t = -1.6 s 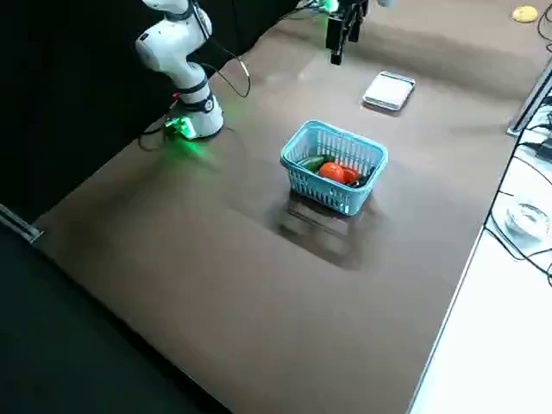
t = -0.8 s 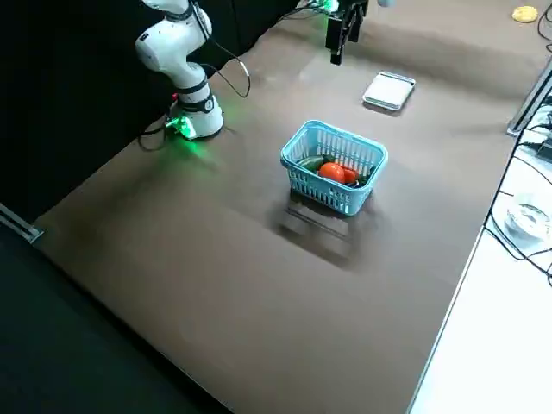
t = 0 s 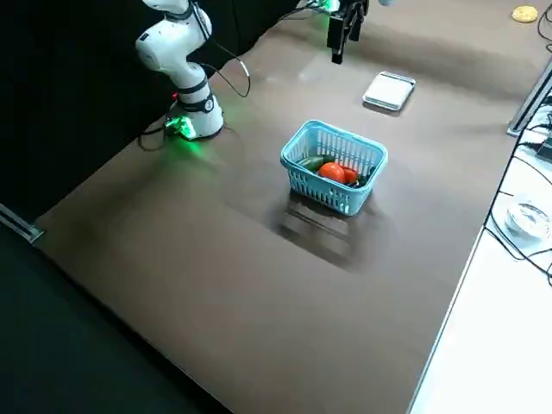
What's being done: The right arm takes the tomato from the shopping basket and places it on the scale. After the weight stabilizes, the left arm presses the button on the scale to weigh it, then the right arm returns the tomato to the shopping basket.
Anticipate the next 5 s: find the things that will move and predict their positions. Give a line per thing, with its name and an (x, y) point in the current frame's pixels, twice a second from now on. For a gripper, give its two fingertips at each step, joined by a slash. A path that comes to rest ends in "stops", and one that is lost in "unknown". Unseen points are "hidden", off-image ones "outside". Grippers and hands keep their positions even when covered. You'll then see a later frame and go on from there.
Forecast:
red tomato: (332, 174) (332, 174) (332, 174) (332, 174) (332, 174) (332, 174) (333, 174) (334, 173) (336, 172) (338, 162) (343, 142)
left gripper: (337, 63)/(354, 41) (336, 92)/(352, 70) (335, 121)/(350, 99) (332, 149)/(347, 127) (327, 169)/(343, 148) (326, 173)/(342, 154) (325, 177)/(340, 160) (325, 177)/(341, 162) (327, 175)/(342, 162) (329, 166)/(345, 152) (333, 147)/(348, 132)

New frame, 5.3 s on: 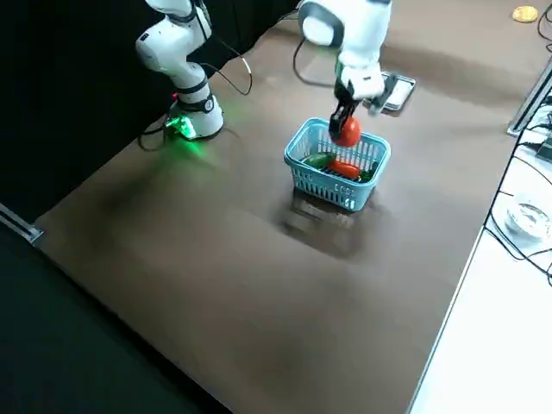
red tomato: (345, 131) (367, 80) hidden hidden hidden hidden hidden hidden (385, 89) stops
left gripper: (335, 137)/(350, 121) (360, 87)/(374, 71) (371, 83)/(384, 67) (381, 82)/(393, 67) (380, 89)/(393, 73) (379, 96)/(392, 79) (379, 98)/(393, 79) (378, 101)/(394, 79) (378, 104)/(396, 80) (384, 110)/(400, 87) (386, 114)/(402, 90)
right gripper: outside outside outside outside outside (427, 11)/(430, 12) (420, 21)/(423, 22) (413, 32)/(416, 32) (407, 42)/(409, 43) (403, 51)/(405, 52) (399, 60)/(401, 60)

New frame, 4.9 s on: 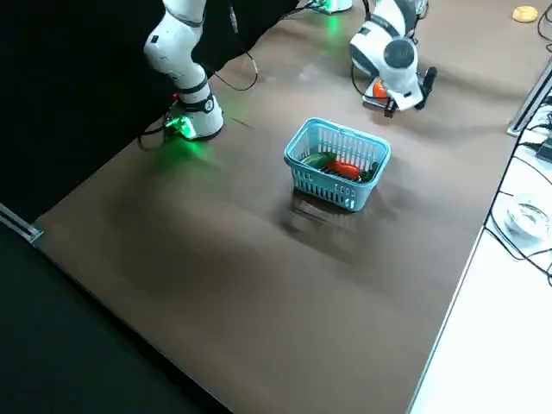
left gripper: (388, 116)/(405, 92) (372, 98)/(388, 75) (356, 80)/(372, 59) (344, 68)/(359, 47) (337, 66)/(354, 45) (332, 65)/(350, 44) (332, 66)/(351, 45) (332, 66)/(351, 46) (336, 65)/(354, 44) (339, 64)/(357, 43) (342, 63)/(360, 41)
right gripper: (399, 59)/(402, 59) (395, 65)/(398, 66) (392, 72)/(394, 72) (389, 76)/(392, 77) (390, 76)/(393, 77) (391, 76)/(393, 77) (391, 76)/(393, 77) (391, 76)/(393, 77) outside outside outside

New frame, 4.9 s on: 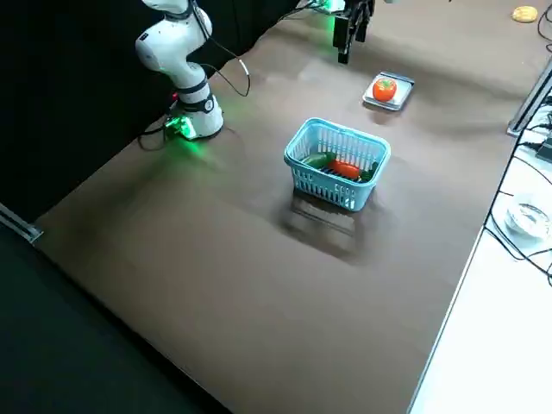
left gripper: (342, 63)/(360, 41) (343, 64)/(360, 42) (343, 64)/(360, 43) (344, 65)/(362, 43) (362, 69)/(378, 47) (373, 81)/(388, 60) (376, 99)/(392, 76) (375, 101)/(392, 78) (376, 101)/(392, 80) (377, 99)/(392, 80) (378, 97)/(392, 81)

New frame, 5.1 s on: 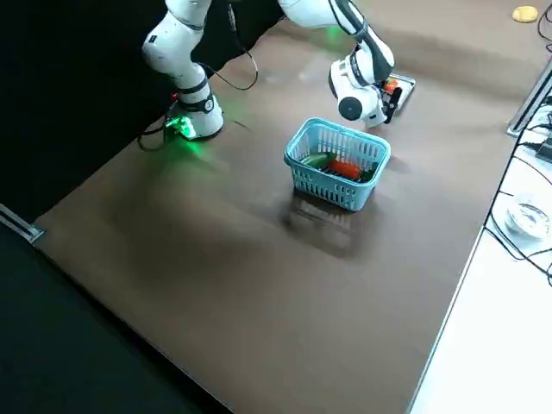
red tomato: (386, 88) (379, 92) (372, 97) (364, 106) (352, 135) (345, 158) (342, 166) (341, 170) stops
left gripper: (379, 97)/(392, 81) (372, 100)/(385, 84) (366, 103)/(378, 87) (358, 112)/(370, 95) (345, 140)/(358, 124) (339, 161)/(351, 146) (342, 158)/(355, 142) (349, 149)/(362, 130) (355, 140)/(369, 118) (344, 109)/(361, 86) (334, 79)/(352, 53)

